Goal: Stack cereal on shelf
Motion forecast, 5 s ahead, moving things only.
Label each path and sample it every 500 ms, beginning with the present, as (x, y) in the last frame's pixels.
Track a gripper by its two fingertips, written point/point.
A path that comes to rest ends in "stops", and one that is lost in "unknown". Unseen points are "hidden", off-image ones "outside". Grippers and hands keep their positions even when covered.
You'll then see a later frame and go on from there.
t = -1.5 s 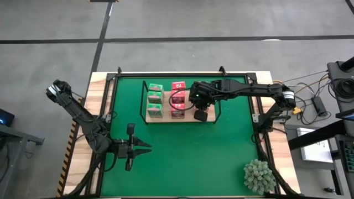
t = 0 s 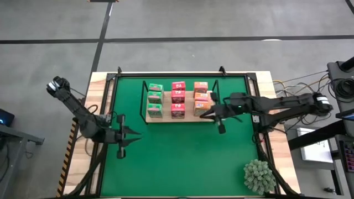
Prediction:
robot's left gripper: (141, 136)/(140, 139) (141, 118)/(141, 121) (135, 116)/(135, 118) (131, 113)/(131, 115) (137, 121)/(137, 123) (136, 114)/(137, 116) stops
robot's right gripper: (198, 118)/(198, 118) (214, 116)/(214, 116) (222, 118)/(222, 118) (229, 117)/(229, 117) (223, 123)/(223, 123) (222, 114)/(222, 114) stops

